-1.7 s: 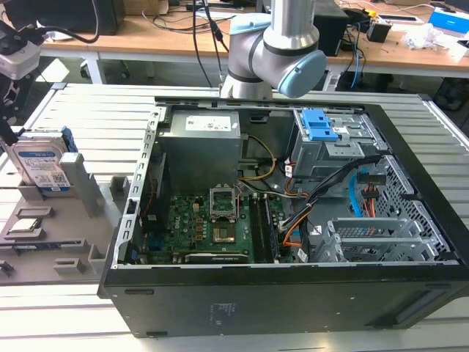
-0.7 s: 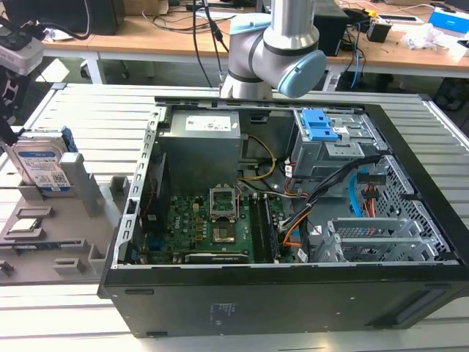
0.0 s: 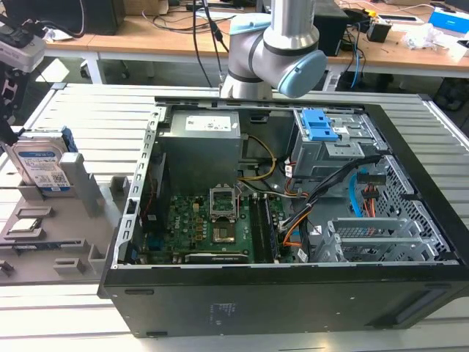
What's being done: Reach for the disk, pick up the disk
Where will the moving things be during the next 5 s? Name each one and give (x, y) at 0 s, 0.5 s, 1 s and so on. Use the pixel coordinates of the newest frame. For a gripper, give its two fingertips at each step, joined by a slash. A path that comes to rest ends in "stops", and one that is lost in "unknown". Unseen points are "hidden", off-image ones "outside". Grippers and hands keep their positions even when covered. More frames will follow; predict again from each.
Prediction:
black robot gripper: (11, 144)/(16, 140) (11, 144)/(16, 140) (11, 144)/(15, 140) (11, 144)/(15, 140) (10, 144)/(15, 140) (10, 144)/(15, 139) (10, 144)/(15, 139) (10, 144)/(15, 139) (10, 144)/(15, 139) (6, 148)/(16, 137) (2, 151)/(19, 133)

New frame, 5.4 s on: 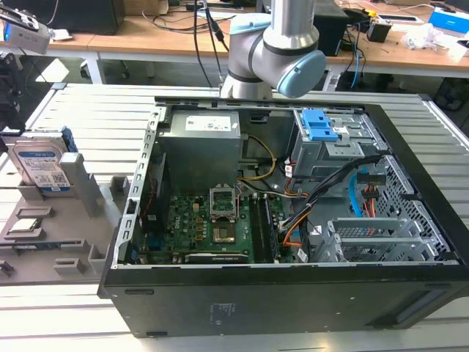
black robot gripper: (1, 151)/(20, 131) (5, 142)/(23, 125) (7, 137)/(24, 122) (8, 137)/(24, 122) (10, 141)/(24, 124) (11, 145)/(25, 128) (12, 149)/(26, 133) (17, 156)/(28, 140) (19, 160)/(30, 145) stops

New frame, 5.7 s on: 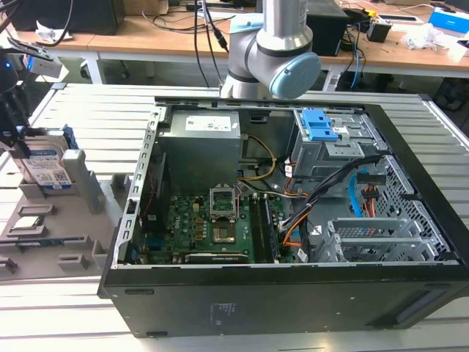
hard disk in blue caddy: (48, 161) (48, 161) (48, 160) (48, 159) (47, 157) (45, 153) (43, 150) (41, 146) (39, 141) (37, 136) (36, 132)
black robot gripper: (22, 158)/(28, 147) (22, 157)/(28, 146) (22, 156)/(27, 145) (21, 155)/(27, 144) (20, 153)/(26, 142) (18, 149)/(23, 138) (15, 145)/(21, 134) (13, 141)/(19, 130) (10, 136)/(16, 125) (7, 130)/(13, 120) (4, 125)/(10, 115)

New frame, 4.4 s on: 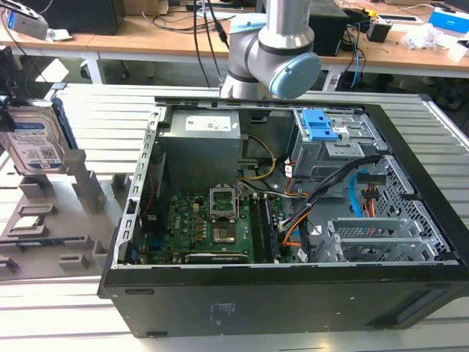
hard disk in blue caddy: (38, 138) (36, 132) (34, 128) (32, 124) (31, 118) (29, 114) (27, 109) (25, 104) (23, 97) (20, 91) (18, 85)
black robot gripper: (8, 131)/(14, 121) (5, 126)/(11, 116) (2, 121)/(8, 111) (0, 117)/(6, 106) (0, 110)/(3, 100) (0, 106)/(1, 95) outside outside outside outside outside

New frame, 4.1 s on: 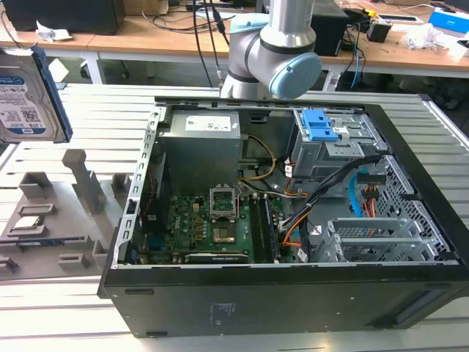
hard disk in blue caddy: (22, 95) (20, 89) (18, 84) (15, 78) (13, 72) (11, 66) (7, 56) (5, 49) (5, 46) (7, 46) (19, 46)

